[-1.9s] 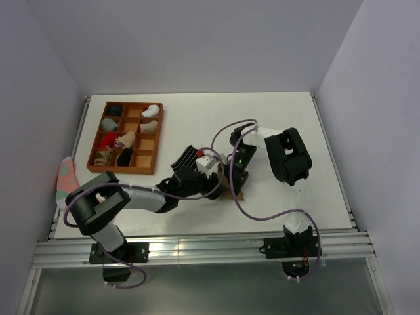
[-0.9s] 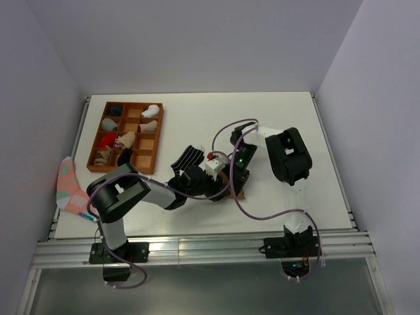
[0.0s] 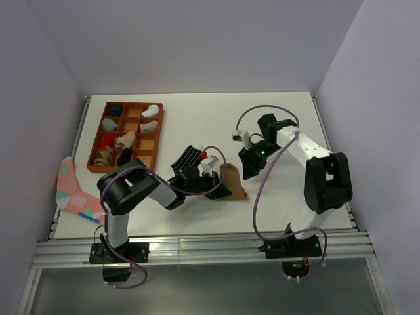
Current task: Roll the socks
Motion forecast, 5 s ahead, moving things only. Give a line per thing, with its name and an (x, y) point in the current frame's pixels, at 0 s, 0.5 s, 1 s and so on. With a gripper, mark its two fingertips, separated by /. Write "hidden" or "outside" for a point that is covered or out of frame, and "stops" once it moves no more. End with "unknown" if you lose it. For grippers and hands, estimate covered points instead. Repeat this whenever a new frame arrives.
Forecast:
robot's left gripper: (230, 193)/(230, 193) (231, 193)/(231, 193) (229, 194)/(229, 194) (229, 196)/(229, 196) (228, 196)/(228, 196) (222, 193)/(223, 193) (210, 187)/(215, 187) (215, 184)/(221, 187) (222, 186)/(229, 192) (225, 190)/(231, 196) (230, 193)/(234, 196)
robot's right gripper: (243, 179)/(246, 174) (250, 192)/(252, 182) (242, 204)/(242, 189) (239, 204)/(237, 189) (236, 201)/(236, 195) (232, 199)/(232, 195) (233, 199)/(233, 195) (234, 197)/(234, 195) (235, 196)/(235, 195) (236, 196)/(236, 195) (238, 198)/(239, 196)

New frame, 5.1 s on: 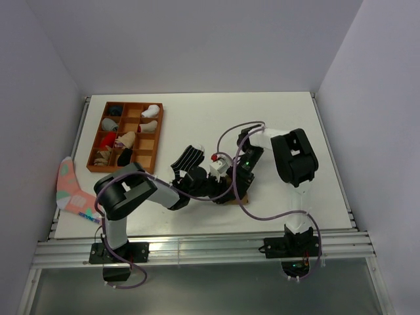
brown sock: (236, 190) (238, 190) (239, 190) (238, 191) (236, 191) (233, 190) (227, 189) (228, 189) (232, 193) (235, 195) (236, 195)
robot's left gripper: (232, 194)/(235, 197) (235, 195)/(237, 197) (233, 194)/(236, 195) (232, 195)/(234, 195) (232, 195)/(234, 195) (230, 195)/(232, 194) (220, 188)/(222, 188) (208, 188)/(212, 189) (221, 183)/(228, 189) (226, 193)/(232, 199) (228, 194)/(234, 200)
robot's right gripper: (239, 199)/(240, 196) (248, 185)/(250, 180) (254, 197)/(256, 185) (245, 206)/(245, 191) (241, 204)/(241, 190) (238, 198)/(238, 193) (233, 196)/(233, 192) (234, 196)/(234, 193) (239, 200)/(240, 198) stops

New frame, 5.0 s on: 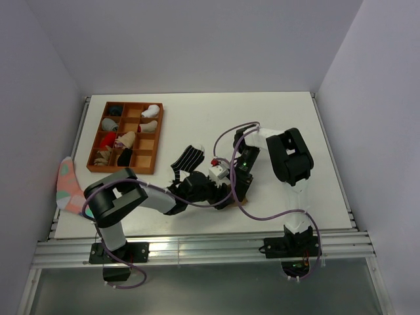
robot's left gripper: (228, 194)/(234, 200) (235, 198)/(235, 198) (239, 197)/(239, 197) (236, 196)/(236, 196) (233, 196)/(233, 196) (234, 196)/(234, 196) (234, 196)/(234, 195) (230, 192)/(233, 191) (213, 184)/(220, 181) (209, 187)/(217, 183) (222, 196)/(229, 190)
robot's right gripper: (240, 201)/(241, 199) (242, 202)/(243, 200) (244, 193)/(246, 187) (251, 189)/(254, 180) (251, 198)/(253, 184) (245, 204)/(245, 188) (242, 204)/(241, 191) (239, 199)/(239, 192) (235, 196)/(236, 189) stops

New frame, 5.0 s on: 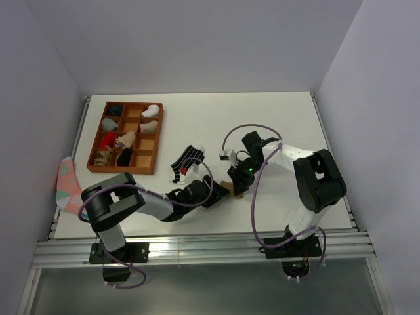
brown sock: (232, 190) (233, 190) (234, 189) (233, 188) (233, 187) (233, 187) (231, 182) (226, 178) (204, 165) (150, 139) (148, 131)
robot's left gripper: (222, 196)/(229, 190) (228, 193)/(234, 186) (230, 191)/(234, 183) (231, 187)/(235, 179) (231, 185)/(234, 178) (232, 185)/(235, 178) (231, 181)/(234, 175) (226, 176)/(229, 171) (202, 161)/(206, 157) (146, 141)/(149, 134) (144, 130)/(146, 123)
robot's right gripper: (235, 194)/(237, 189) (236, 194)/(238, 190) (235, 191)/(237, 188) (234, 191)/(235, 187) (234, 191)/(235, 186) (236, 192)/(236, 187) (235, 191)/(236, 182) (236, 188)/(240, 176) (246, 183)/(252, 170) (250, 179)/(256, 167) (252, 177)/(259, 165)

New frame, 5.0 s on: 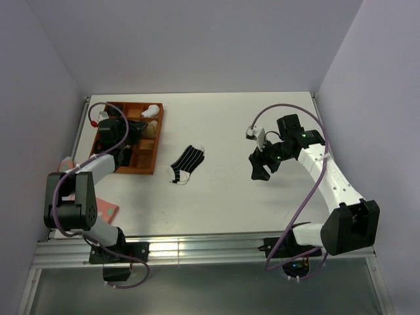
brown sock: (148, 131) (148, 135) (147, 136) (146, 136) (146, 135) (146, 135) (147, 135) (149, 134) (152, 134) (150, 141) (145, 146)
robot's left gripper: (144, 130)/(146, 123) (144, 135)/(145, 128) (144, 137)/(146, 131) (143, 137)/(145, 130) (143, 135)/(147, 129) (143, 136)/(148, 130) (144, 137)/(149, 132) (147, 139)/(150, 132) (151, 138)/(155, 133) (148, 148)/(153, 143) (142, 153)/(148, 149)
robot's right gripper: (252, 177)/(259, 165) (253, 178)/(259, 166) (254, 180)/(261, 167) (255, 180)/(261, 167) (256, 181)/(262, 169) (256, 184)/(262, 171) (257, 186)/(262, 173) (257, 188)/(263, 176) (257, 188)/(263, 176) (255, 173)/(261, 160) (259, 165)/(264, 154)

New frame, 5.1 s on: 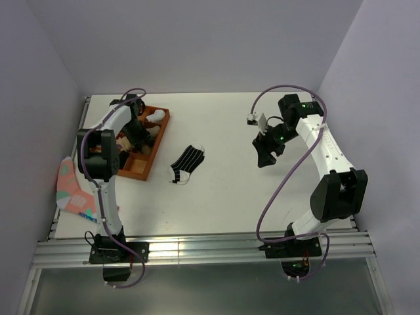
robot's left gripper: (142, 152)/(148, 149) (142, 151)/(150, 145) (140, 147)/(150, 140) (140, 147)/(148, 140) (142, 152)/(150, 144) (137, 146)/(147, 136) (136, 143)/(146, 133) (152, 152)/(160, 144) (148, 177)/(149, 175) (144, 188)/(144, 188) (134, 184)/(134, 184)
robot's right gripper: (259, 166)/(264, 154) (260, 164)/(266, 152) (260, 163)/(265, 151) (260, 163)/(265, 152) (260, 164)/(265, 153) (260, 165)/(265, 153) (260, 166)/(265, 155) (241, 165)/(246, 152) (205, 157)/(210, 146) (179, 167)/(184, 157) (168, 173)/(174, 163)

